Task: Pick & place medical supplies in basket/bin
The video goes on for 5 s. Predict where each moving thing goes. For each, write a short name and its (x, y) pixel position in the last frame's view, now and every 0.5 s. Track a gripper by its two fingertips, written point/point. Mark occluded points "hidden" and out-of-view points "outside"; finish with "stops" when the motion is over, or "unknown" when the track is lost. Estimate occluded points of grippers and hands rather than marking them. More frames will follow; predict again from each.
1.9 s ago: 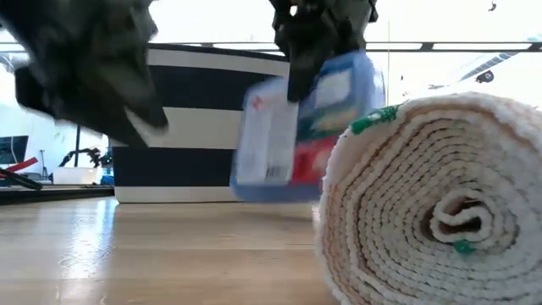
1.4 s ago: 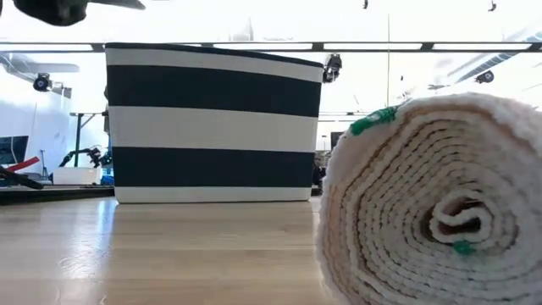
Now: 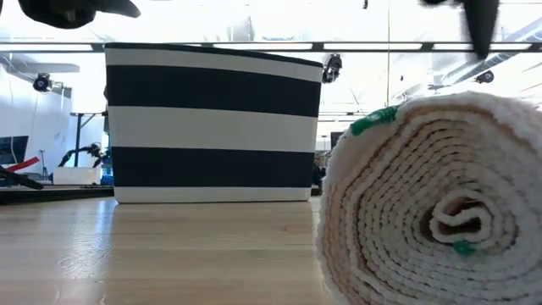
rolled beige elastic bandage: (445, 210) (411, 212) hidden hidden hidden hidden hidden hidden hidden hidden hidden
pill organizer with colorful lids: hidden hidden (484, 203) (484, 203) (484, 203) (484, 203) (484, 203) (486, 203) (490, 203) (358, 37) hidden
robot's left gripper: (139, 11)/outside (115, 37)/(111, 1) (98, 34)/(94, 6) (112, 21)/outside (114, 17)/outside (117, 19)/outside (111, 32)/(109, 5) (107, 40)/(104, 15) (106, 40)/(103, 16) (106, 40)/(104, 15) (120, 33)/(121, 7)
robot's right gripper: outside/(499, 57) outside/(424, 247) outside (228, 35)/(239, 53) outside/(328, 14) (443, 75)/(487, 72) (442, 180)/(501, 171) (442, 201)/(494, 192) (445, 219)/(492, 211) (325, 74)/(354, 92) (253, 1)/(270, 20)

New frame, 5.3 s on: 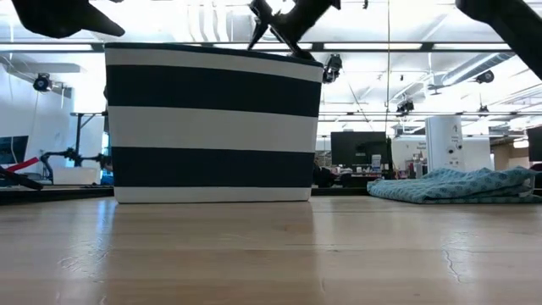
robot's right gripper: (246, 50)/(266, 73) outside/(340, 20) outside outside outside outside outside outside outside outside outside

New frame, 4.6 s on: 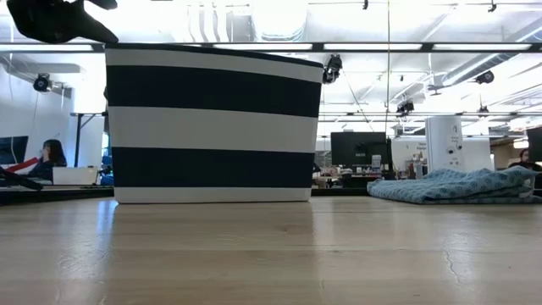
small white packet: hidden hidden hidden hidden hidden hidden hidden (282, 2) (241, 27) hidden hidden
robot's left gripper: (115, 37)/(116, 10) (115, 36)/(116, 9) (115, 37)/(117, 9) (114, 40)/(124, 11) (115, 42)/(125, 12) (115, 41)/(125, 12) (118, 43)/(129, 15) (119, 41)/(131, 12) (115, 39)/(123, 8) (112, 40)/(118, 9) (110, 41)/(113, 13)
robot's right gripper: outside outside outside outside outside outside outside (348, 28)/(346, 49) (216, 39)/(226, 58) (247, 52)/(266, 76) (355, 40)/(377, 62)

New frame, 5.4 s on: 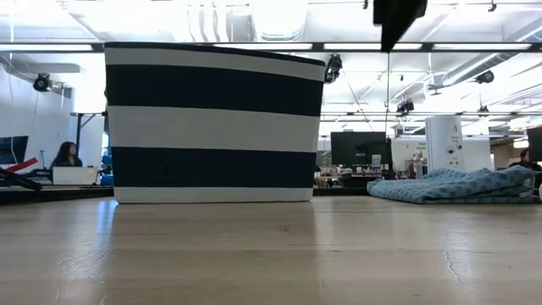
robot's left gripper: outside outside (139, 7)/outside outside outside (20, 122)/outside (79, 77)/(40, 53) (88, 68)/(51, 45) (55, 55)/(2, 26) stops
robot's right gripper: (380, 29)/(386, 54) outside/(362, 14) outside/(369, 25) outside/(381, 36) outside/(383, 37) outside/(378, 39) outside/(370, 35) (417, 90)/(463, 102) (526, 135)/outside outside outside

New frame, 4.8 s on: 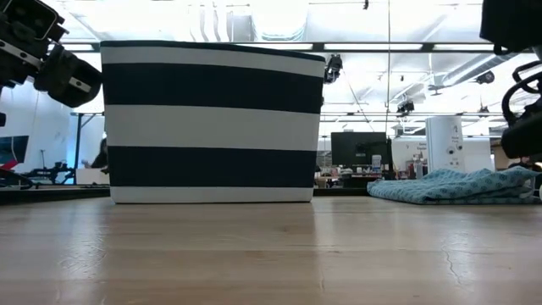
navy and white striped basket: (212, 122) (212, 122) (212, 122) (214, 122) (224, 121) (235, 119) stops
white medical tape roll: (540, 193) (540, 193) (540, 193) (540, 193) (540, 193) (540, 193) (540, 193) (540, 193) (540, 193) (489, 159) (363, 75)
robot's right gripper: outside outside outside (247, 56)/(273, 73) (321, 45)/(356, 52) (417, 38)/(471, 45) outside outside outside outside outside/(329, 14)

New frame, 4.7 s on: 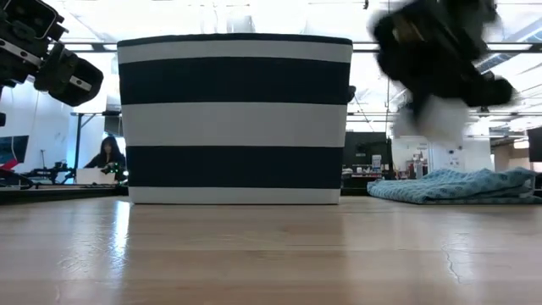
white medical tape roll: (433, 119) (301, 36) hidden hidden hidden hidden hidden hidden hidden hidden hidden
white gauze roll: hidden hidden hidden hidden hidden hidden hidden hidden (407, 55) (274, 16) hidden
robot's left gripper: (53, 53)/outside (50, 50)/outside (51, 50)/outside (51, 49)/outside (40, 46)/outside (39, 45)/outside (39, 45)/outside (39, 45)/outside (39, 45)/outside (40, 46)/outside (46, 48)/outside
robot's right gripper: (420, 138)/(438, 150) (279, 22)/(293, 37) (299, 41)/(322, 51) (420, 52)/(440, 65) outside outside outside outside outside/(359, 5) (293, 46)/(312, 60) outside/(355, 18)

